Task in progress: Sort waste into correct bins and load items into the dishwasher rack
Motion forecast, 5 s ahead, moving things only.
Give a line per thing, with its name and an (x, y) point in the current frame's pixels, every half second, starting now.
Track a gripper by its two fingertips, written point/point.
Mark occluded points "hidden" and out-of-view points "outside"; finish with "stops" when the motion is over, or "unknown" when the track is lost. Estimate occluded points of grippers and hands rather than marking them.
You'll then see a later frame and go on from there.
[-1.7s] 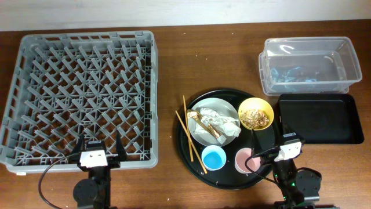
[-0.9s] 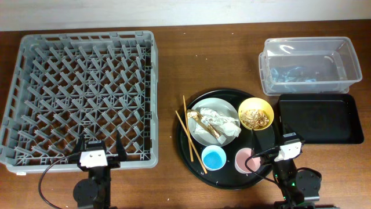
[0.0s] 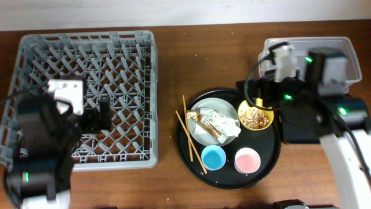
crumpled white napkin: (218, 123) (219, 124) (243, 80) (270, 73) (292, 67) stops
gold foil wrapper: (206, 126) (206, 126) (240, 77) hidden hidden hidden (300, 57) hidden (300, 57) stops
yellow bowl: (256, 114) (256, 114) (256, 114) (256, 114) (256, 114) (256, 114) (273, 106) (306, 95) (326, 103) (329, 99) (311, 96)
food scraps: (254, 118) hidden (254, 118) (254, 118) (255, 119) (255, 119) (273, 110) (306, 106) (325, 127) (322, 126) (321, 126)
robot's left gripper: (69, 100)/(107, 100) (97, 101)/(125, 99) (98, 101)/(125, 100) (97, 101)/(125, 100) (81, 94)/(112, 92) (78, 90)/(110, 88) stops
robot's right gripper: (236, 84)/(263, 75) (201, 124)/(223, 112) (235, 67)/(235, 67) (305, 32)/(319, 53) (229, 90)/(249, 92) (235, 108)/(242, 107) (243, 117)/(243, 117) (289, 93)/(289, 93) (325, 100)/(325, 100) (329, 92)/(329, 92) (325, 98)/(325, 98)

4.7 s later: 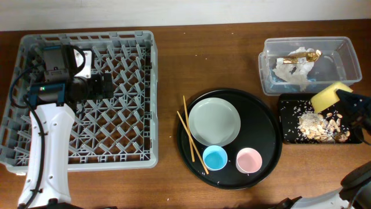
yellow bowl: (330, 97) (298, 95) (261, 120) (261, 120) (261, 120) (253, 108) (234, 79) (168, 55) (120, 43) (118, 46) (121, 49)
robot's left gripper: (78, 87)/(109, 85) (77, 87)/(109, 85) (76, 88)/(107, 85) (80, 86)/(111, 84) (187, 57)/(213, 66) (242, 102)/(253, 108) (247, 104)/(247, 104) (111, 31)/(111, 31) (113, 37)/(113, 37) (114, 41)/(114, 41) (118, 42)/(118, 42)
robot's right gripper: (337, 91)/(337, 91) (290, 93)/(290, 93) (239, 123)/(248, 123) (236, 98)/(247, 98) (317, 77)/(338, 88) (320, 80)/(340, 91) (319, 80)/(341, 90) stops

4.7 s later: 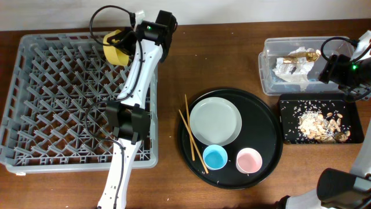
yellow bowl: (117, 48) (124, 50) (131, 51) (131, 54) (132, 53) (140, 51) (142, 52) (143, 53) stops
grey plate: (216, 121) (216, 121) (216, 121) (216, 121) (216, 121) (216, 121) (216, 121) (216, 121) (217, 119) (224, 107) (231, 96)
robot's left gripper: (109, 41)/(109, 41) (118, 41)/(126, 47) (129, 44)/(149, 56) (121, 37)/(140, 38) (121, 52)/(137, 53) (105, 56)/(124, 56) (115, 48)/(135, 49) (180, 70)/(198, 78) (190, 105)/(207, 110) (196, 111)/(201, 113) (206, 86)/(206, 86)

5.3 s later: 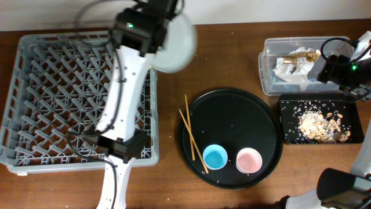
grey plate: (169, 42) (93, 43) (97, 52) (105, 62) (106, 64) stops
blue cup: (215, 157) (215, 157) (215, 157) (215, 157) (215, 157) (215, 157) (215, 157) (215, 157) (214, 151) (210, 134) (184, 68)
robot's left gripper: (142, 37)/(142, 37) (80, 30)/(80, 30) (83, 37)/(83, 37) (86, 40)/(106, 47) (139, 51)/(161, 56) (204, 117)/(219, 126) (162, 95)/(180, 99) (180, 123)/(197, 125) (165, 112)/(181, 110) (157, 100)/(171, 96) (166, 68)/(166, 74)
robot's right gripper: (318, 78)/(343, 90) (318, 76)/(344, 88) (318, 76)/(344, 88) (318, 76)/(344, 88) (303, 81)/(332, 97) (293, 82)/(323, 96) (267, 114)/(290, 118) (253, 135)/(277, 140) (217, 145)/(226, 145) (221, 146)/(222, 146) (194, 59)/(194, 59)

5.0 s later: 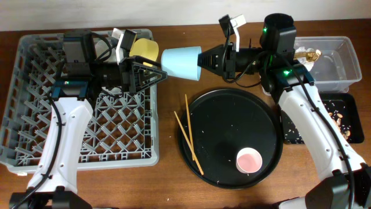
blue cup: (182, 63) (162, 72) (163, 71) (167, 60) (154, 60) (139, 59) (132, 77) (139, 103) (138, 111) stops
robot's left gripper: (165, 67)/(166, 74) (167, 66)/(166, 72) (173, 68)/(171, 77) (174, 68)/(172, 78) (173, 68)/(172, 76) (148, 50)/(151, 57) (119, 90)/(138, 90) (131, 113)/(148, 115) (122, 111)/(142, 112) (129, 91)/(153, 94) (142, 75)/(169, 81)
robot's right gripper: (193, 60)/(193, 60) (171, 68)/(171, 67) (170, 62)/(170, 62) (174, 58)/(174, 58) (170, 62)/(172, 58) (208, 50)/(217, 52) (211, 62)/(225, 66) (212, 68)/(227, 73) (212, 68)/(228, 73) (221, 81)/(238, 87) (254, 154)/(271, 160)

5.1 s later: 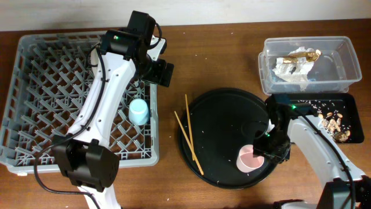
pink cup: (250, 158) (228, 106) (206, 65) (197, 70) (194, 76) (189, 76) (189, 88) (201, 114) (198, 112) (201, 92) (206, 59)
robot's left gripper: (142, 75)/(169, 80) (168, 73)/(186, 74) (196, 66)/(196, 68) (203, 70)/(205, 73) (200, 68)/(202, 71) (189, 62)/(190, 65) (177, 75)/(187, 78) (210, 99)/(224, 114) (161, 51)/(186, 59) (147, 52)/(175, 58) (186, 42)/(191, 50)
robot's right gripper: (254, 157)/(267, 161) (226, 88)/(227, 88) (214, 61)/(214, 61) (199, 67)/(201, 67) (200, 63)/(207, 62) (208, 59)/(215, 59) (211, 60)/(218, 61) (264, 55)/(269, 59) (223, 92)/(235, 96) (211, 109)/(211, 109) (208, 55)/(208, 55)

